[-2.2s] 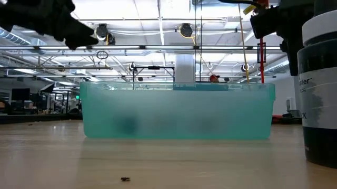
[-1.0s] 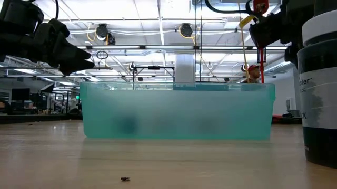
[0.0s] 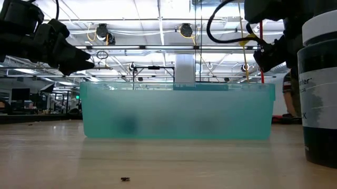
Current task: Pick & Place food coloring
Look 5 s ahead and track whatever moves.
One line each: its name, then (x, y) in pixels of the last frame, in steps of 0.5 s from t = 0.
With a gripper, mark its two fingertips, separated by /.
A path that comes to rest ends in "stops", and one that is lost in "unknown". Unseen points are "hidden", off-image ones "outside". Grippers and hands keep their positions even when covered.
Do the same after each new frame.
purple food coloring bottle: hidden hidden (247, 46) (226, 69) (225, 96) (224, 100) stops
robot's right gripper: (323, 109)/(319, 111) (304, 107)/(299, 108) (235, 36)/(233, 40) (222, 73)/(219, 76) (226, 103)/(222, 103) (225, 99)/(222, 100) (326, 35)/(327, 44) outside outside outside outside

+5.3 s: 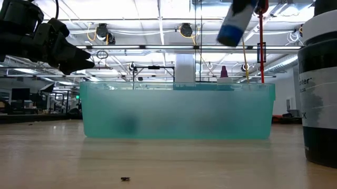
blue food coloring bottle: (240, 12) (233, 77) (241, 98) (243, 98) stops
green food coloring bottle: hidden hidden hidden hidden hidden hidden (300, 76) hidden hidden (175, 38) (191, 95)
robot's right gripper: (240, 15)/(240, 23) (232, 92)/(231, 92) (240, 105)/(238, 103) (257, 57)/(260, 69) outside/(333, 39) outside outside outside outside (183, 40)/(184, 45) (199, 100)/(198, 101)

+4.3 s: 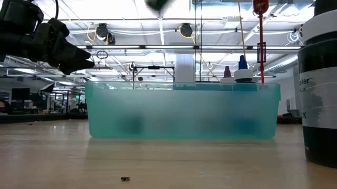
green food coloring bottle: (159, 0) (199, 94) (179, 97) (175, 98) stops
black food coloring bottle: (328, 84) (328, 84) (328, 84) (328, 84) (328, 84) (334, 83) (327, 69) (279, 19) (226, 50) (209, 81) (215, 94)
robot's right gripper: outside (200, 96)/(199, 97) (188, 93)/(190, 96) outside/(192, 27) outside outside/(297, 63) outside/(305, 79) outside (194, 2)/(191, 12) (210, 90)/(205, 91) (206, 86)/(201, 90)

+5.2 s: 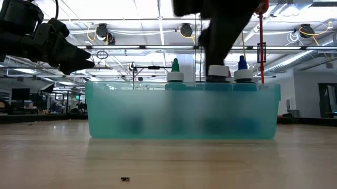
black food coloring bottle: (217, 95) (244, 102) (243, 103) stops
robot's right gripper: (211, 67)/(205, 80) (260, 2)/(254, 11) (257, 22)/(253, 35) (264, 40)/(255, 53) (266, 51)/(256, 61) stops

